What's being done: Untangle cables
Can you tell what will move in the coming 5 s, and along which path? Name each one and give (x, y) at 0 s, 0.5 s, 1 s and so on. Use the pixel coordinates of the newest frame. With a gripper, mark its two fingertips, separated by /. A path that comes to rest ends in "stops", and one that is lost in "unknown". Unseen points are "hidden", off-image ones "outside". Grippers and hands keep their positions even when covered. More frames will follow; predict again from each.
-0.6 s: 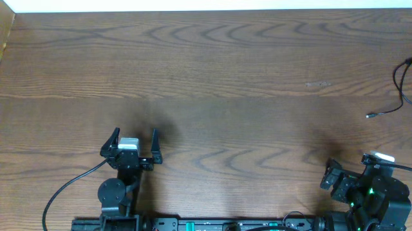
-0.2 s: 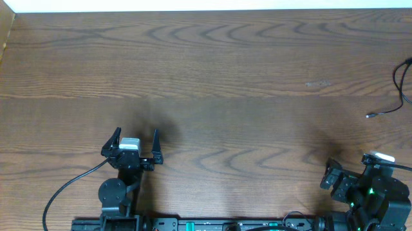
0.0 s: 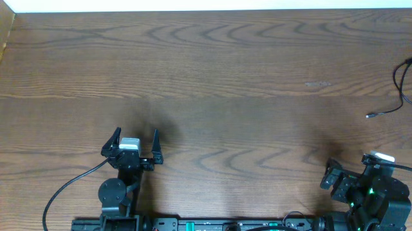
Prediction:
robot's right gripper: (330, 160)/(368, 171) (337, 146)/(376, 158) (333, 129)/(371, 136) (323, 125)/(358, 131) (316, 126)/(350, 131) stops

